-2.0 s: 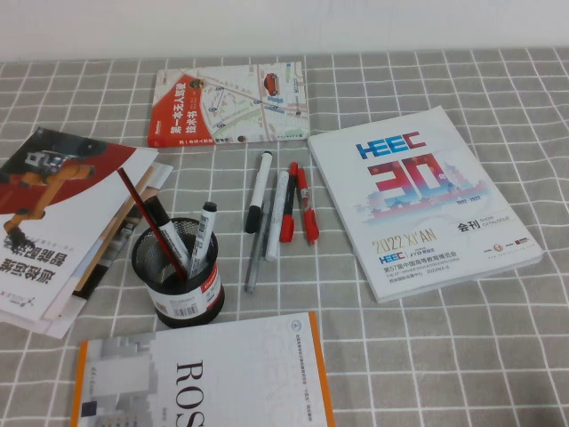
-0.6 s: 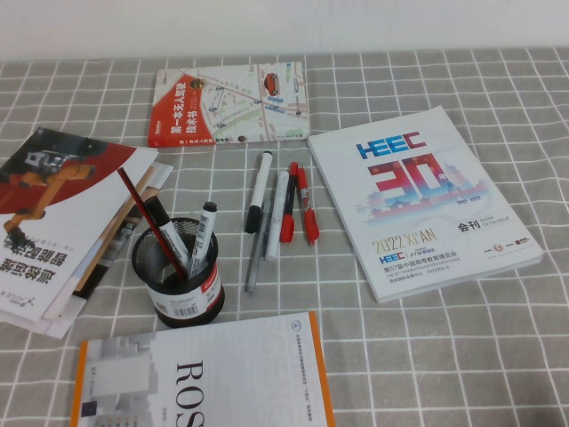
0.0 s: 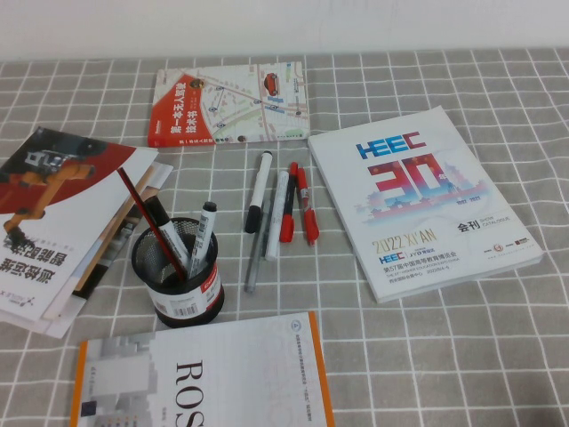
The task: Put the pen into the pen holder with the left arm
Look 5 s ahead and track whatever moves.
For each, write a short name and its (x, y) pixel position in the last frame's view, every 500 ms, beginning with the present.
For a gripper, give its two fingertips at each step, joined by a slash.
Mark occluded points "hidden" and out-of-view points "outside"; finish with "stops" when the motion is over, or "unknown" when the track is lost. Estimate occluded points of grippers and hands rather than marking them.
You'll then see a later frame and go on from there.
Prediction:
white marker with black cap: (259, 191) (259, 191) (259, 191) (259, 191) (259, 191) (259, 191) (259, 191) (258, 191) (257, 190) (256, 173) (253, 115)
robot's left gripper: outside (34, 262)/(34, 262) (145, 163)/(145, 163) (199, 119)/(199, 119) (252, 173)/(252, 173) (253, 193)/(254, 193) (250, 188)/(271, 194) (242, 199)/(263, 206) (245, 204)/(254, 207) (243, 204)/(250, 206) (245, 143)/(253, 146)

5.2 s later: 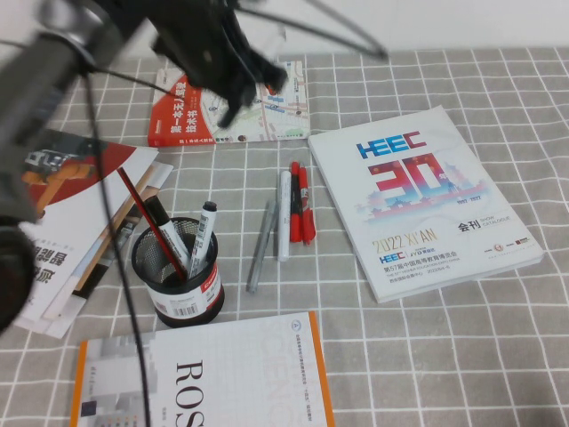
white marker with black cap: (251, 80) (174, 1) (110, 33) (75, 84) (103, 123) (131, 162) (153, 195) (156, 208) (159, 216) (167, 229) (181, 250)
robot's left gripper: (238, 96)/(246, 99) outside (100, 13)/(115, 17) (81, 133)/(95, 137) (117, 174)/(129, 177) (133, 205)/(144, 207) (157, 227)/(167, 228) (157, 237)/(167, 238) (160, 243)/(170, 244) (150, 240)/(177, 242) (130, 222)/(130, 222)

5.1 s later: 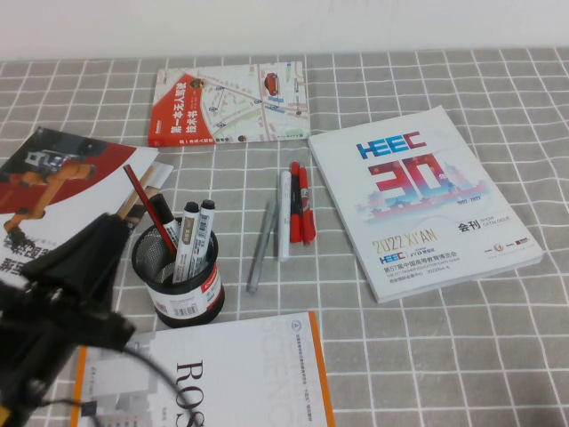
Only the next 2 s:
robot's left gripper: (119, 224)/(119, 224) (39, 258)/(39, 258) (14, 323)/(14, 323) outside outside

